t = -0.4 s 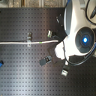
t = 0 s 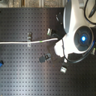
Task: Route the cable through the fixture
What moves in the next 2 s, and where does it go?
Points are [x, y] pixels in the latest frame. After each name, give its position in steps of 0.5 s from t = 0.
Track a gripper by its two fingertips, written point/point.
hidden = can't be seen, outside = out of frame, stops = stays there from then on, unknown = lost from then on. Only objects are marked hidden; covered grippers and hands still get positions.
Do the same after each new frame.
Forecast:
white cable with colored markers: [51, 39] [51, 36] [50, 33] [50, 34] [49, 34]
robot's right gripper: [67, 43]/[67, 42] [62, 39]/[63, 39] [58, 36]/[58, 35] [55, 35]/[56, 34] [53, 36]/[54, 35]

